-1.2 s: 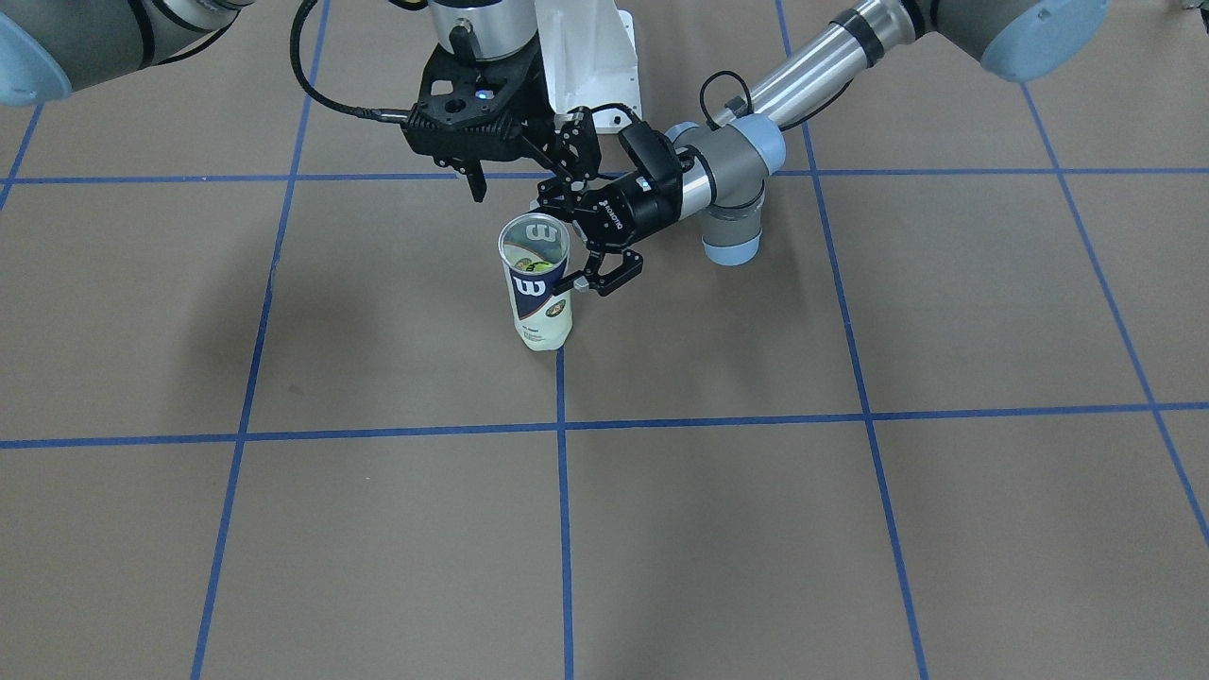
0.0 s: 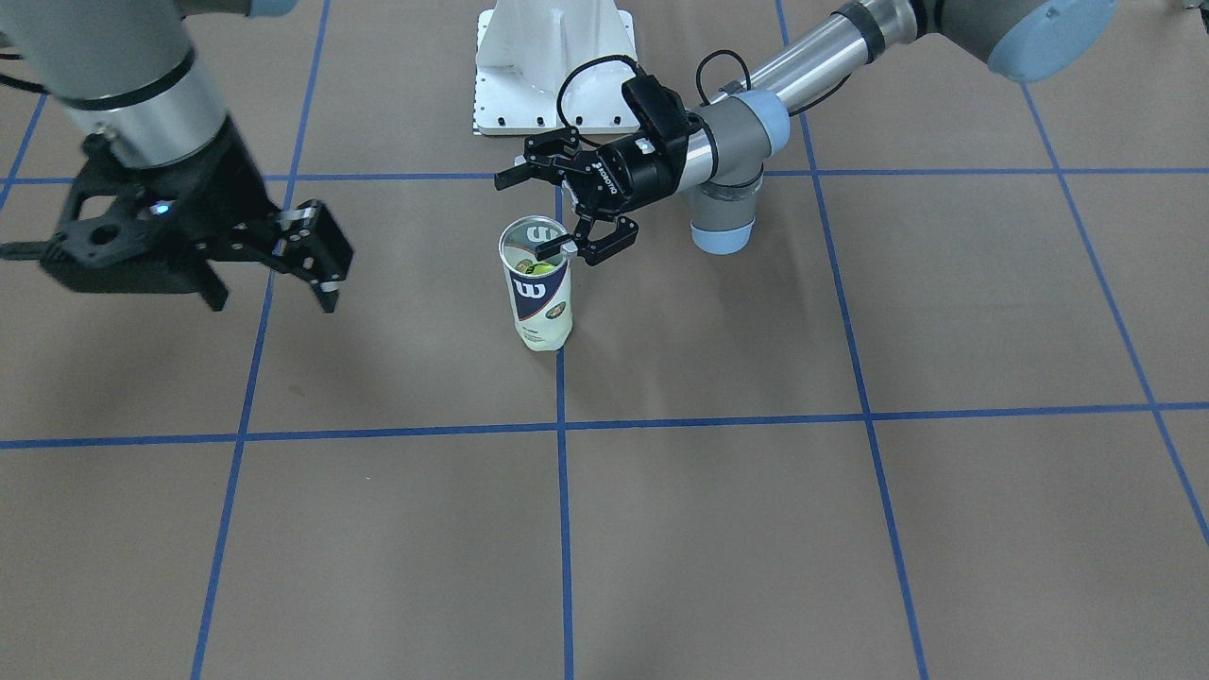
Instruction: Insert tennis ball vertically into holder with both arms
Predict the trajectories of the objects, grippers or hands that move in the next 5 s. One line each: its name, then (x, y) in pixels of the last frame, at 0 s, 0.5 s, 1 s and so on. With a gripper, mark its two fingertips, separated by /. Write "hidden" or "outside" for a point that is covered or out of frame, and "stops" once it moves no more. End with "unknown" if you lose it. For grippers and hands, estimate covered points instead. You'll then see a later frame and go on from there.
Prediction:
robot's left gripper: (535, 251)/(498, 186) (582, 286)/(536, 224) (777, 380)/(707, 322) (957, 462)/(866, 413) (1091, 521)/(994, 481) (1198, 527)/(1099, 494) outside outside outside outside outside
robot's right gripper: (337, 307)/(240, 306) (102, 403)/outside outside outside outside outside outside outside outside outside outside

